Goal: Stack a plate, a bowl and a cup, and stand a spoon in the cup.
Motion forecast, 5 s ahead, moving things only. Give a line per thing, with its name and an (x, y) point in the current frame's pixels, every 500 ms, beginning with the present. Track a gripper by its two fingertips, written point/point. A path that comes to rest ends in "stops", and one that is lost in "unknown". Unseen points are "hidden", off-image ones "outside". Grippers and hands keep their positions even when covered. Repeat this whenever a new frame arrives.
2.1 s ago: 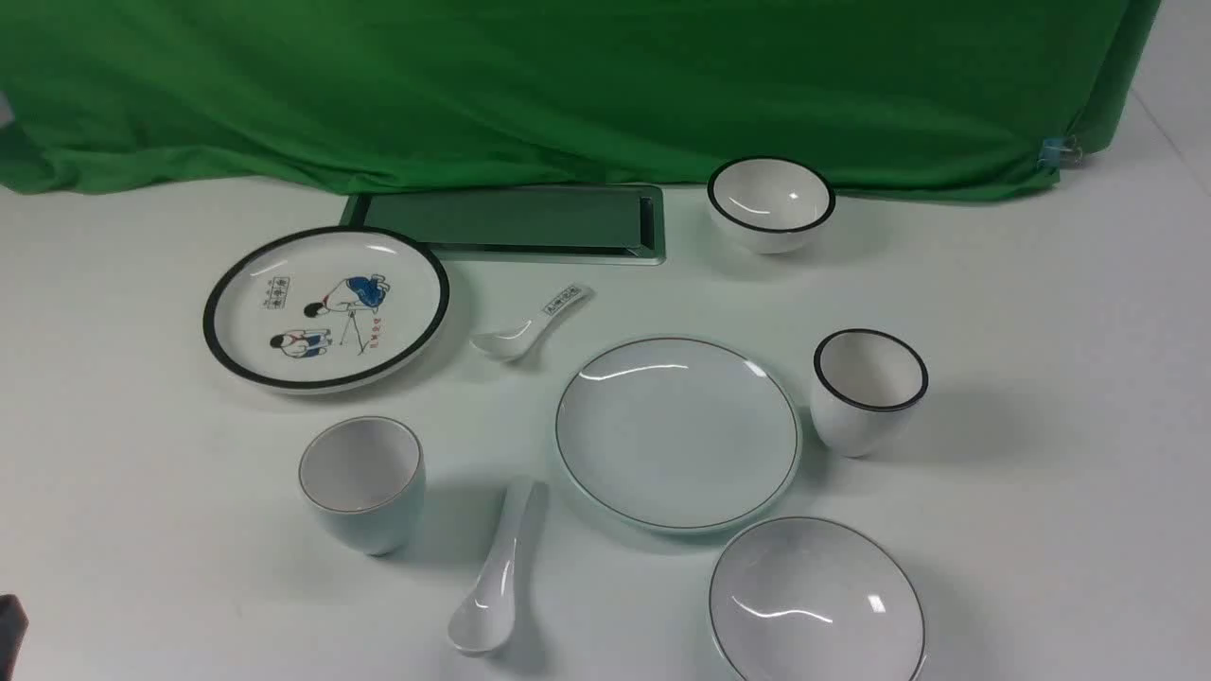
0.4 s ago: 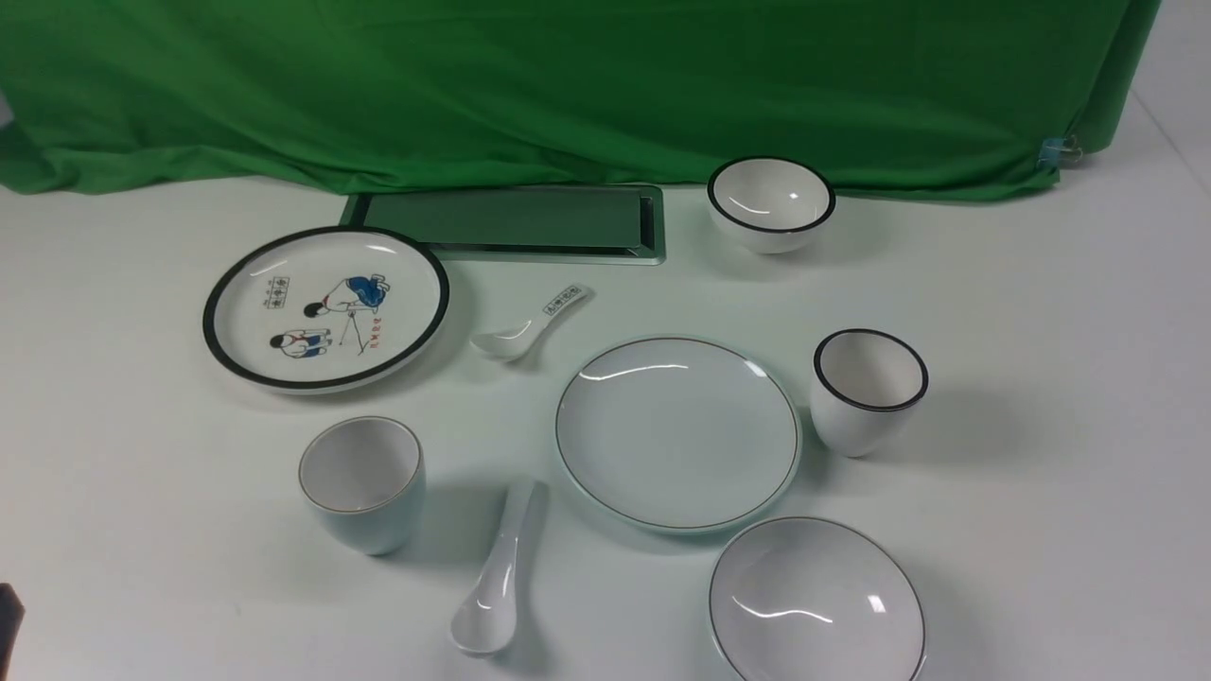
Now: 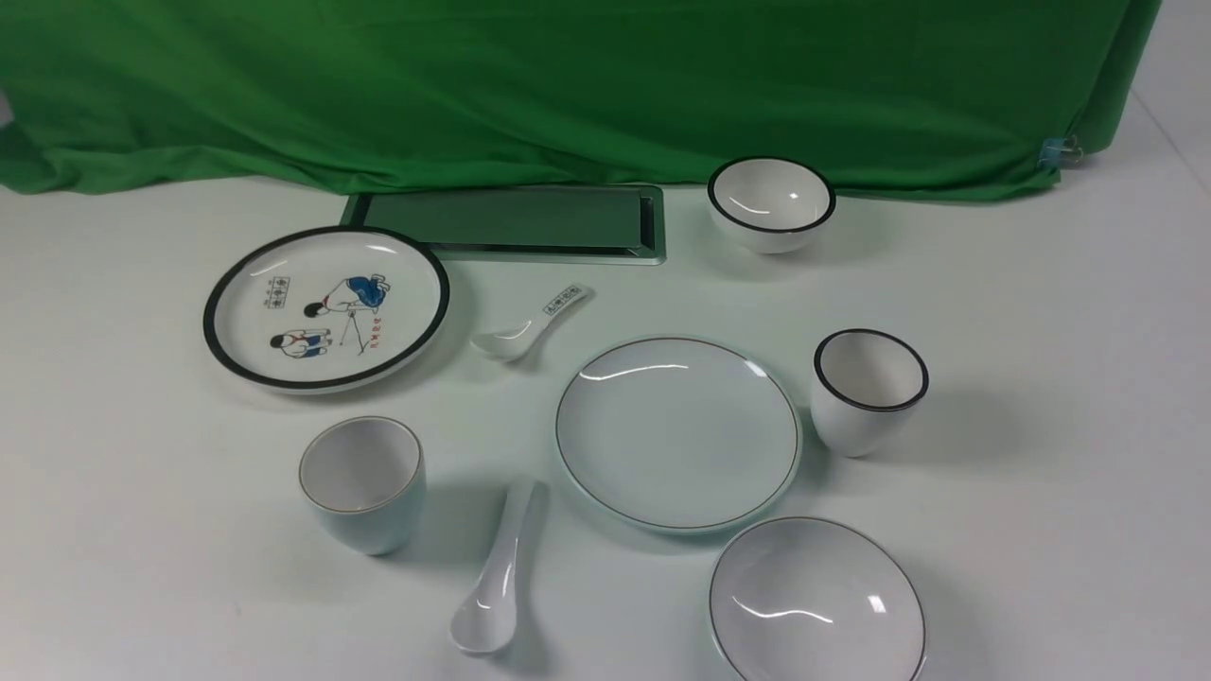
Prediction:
pale blue bowl: (817, 607) (817, 607) (817, 607) (830, 609) (843, 610) (790, 495) (722, 385) (696, 400) (675, 412) stops
pale blue cup: (361, 484) (361, 484) (361, 484) (361, 484) (361, 484) (361, 484) (361, 484) (361, 484) (361, 484) (430, 447) (601, 355)
robot's left gripper: outside outside outside (272, 439)/(273, 439) (407, 572)/(409, 574) (402, 535)/(405, 539) (286, 475)/(289, 478) (281, 456)/(287, 459) (248, 411)/(333, 449) (340, 480)/(360, 489) (548, 276)/(553, 278)
robot's right gripper: outside outside outside (1101, 485)/(1103, 484) (870, 615)/(932, 578) (877, 536)/(884, 530) (749, 326)/(757, 322) (727, 376)/(736, 371) (748, 337)/(792, 310) (864, 261)/(900, 236) (1031, 358)/(1064, 330)

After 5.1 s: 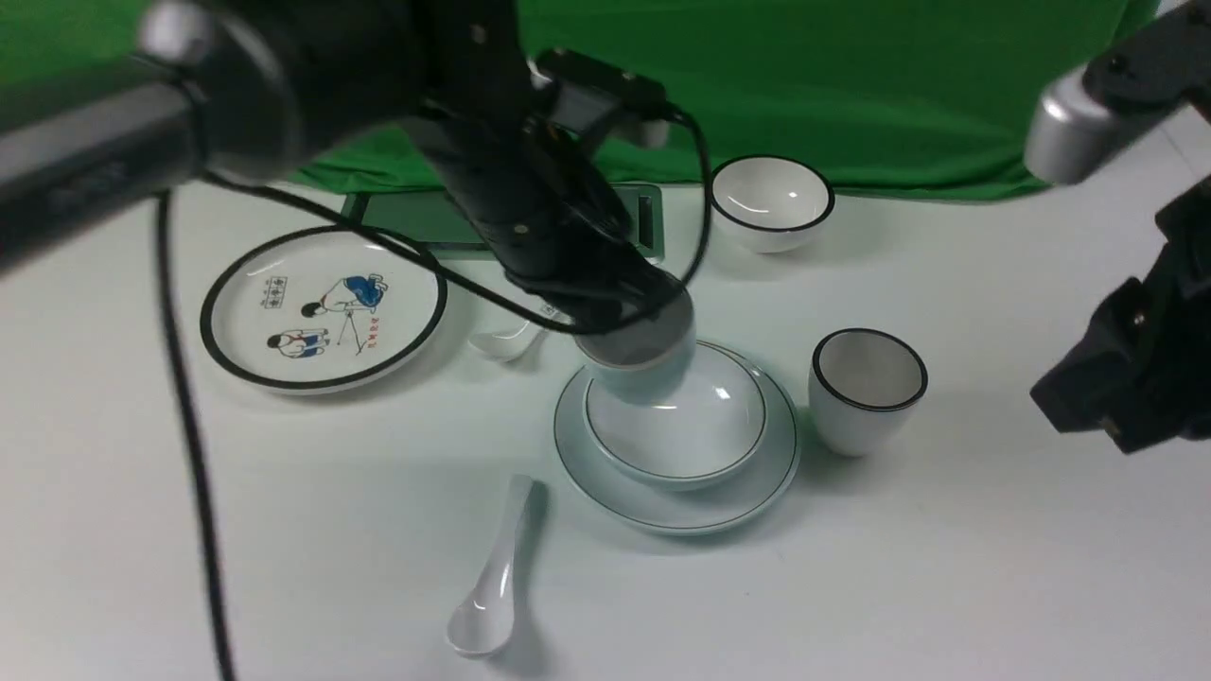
pale blue cup: (636, 337) (672, 378) stops
plain white ceramic spoon: (494, 573) (494, 573) (494, 573) (491, 575) (522, 520) (669, 271) (691, 279) (693, 326) stops
robot's left gripper: (605, 315)/(610, 317) (630, 341)/(654, 355) (504, 242)/(589, 289) (466, 478)/(547, 506) (503, 525)/(517, 530) (717, 192)/(734, 197) (707, 236)/(722, 241) (701, 213)/(768, 248) (219, 396)/(222, 397) outside outside
robot's right gripper: (1051, 400)/(1084, 370) (1102, 493)/(1136, 461) (1090, 455)/(1123, 423) (1090, 455)/(1123, 423) (1095, 463)/(1127, 430) outside outside outside outside outside outside

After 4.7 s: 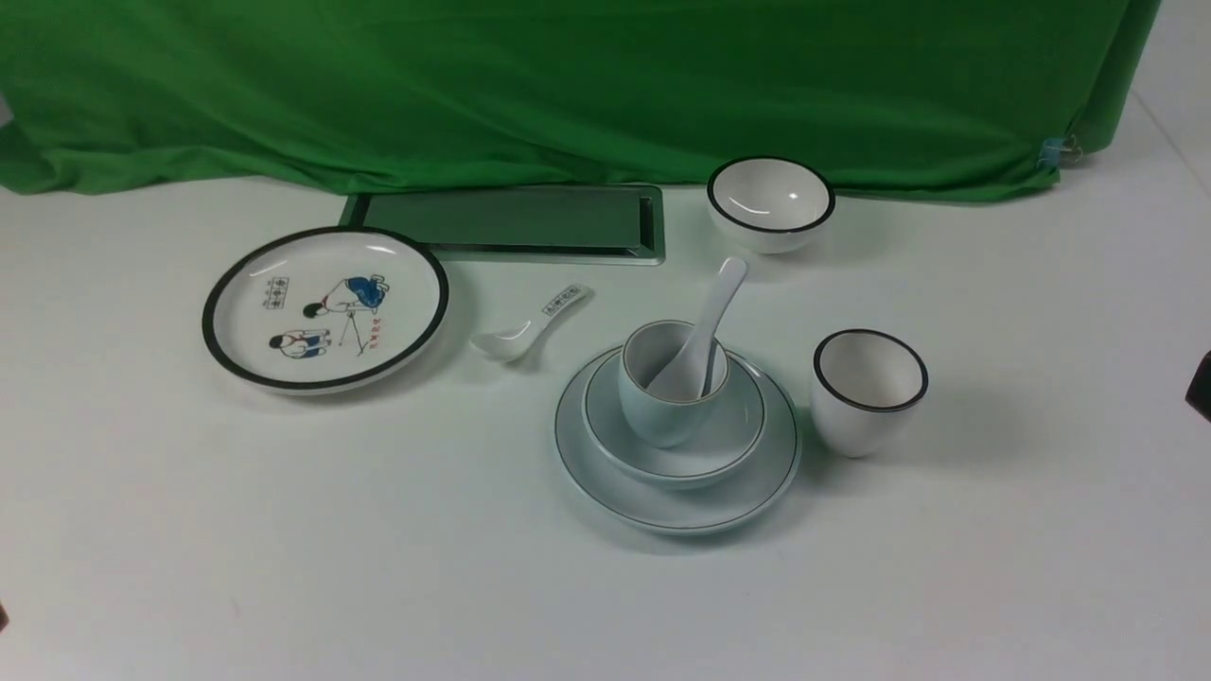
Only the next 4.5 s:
robot's left gripper: outside outside outside outside outside (53, 580)/(54, 581) outside outside stops

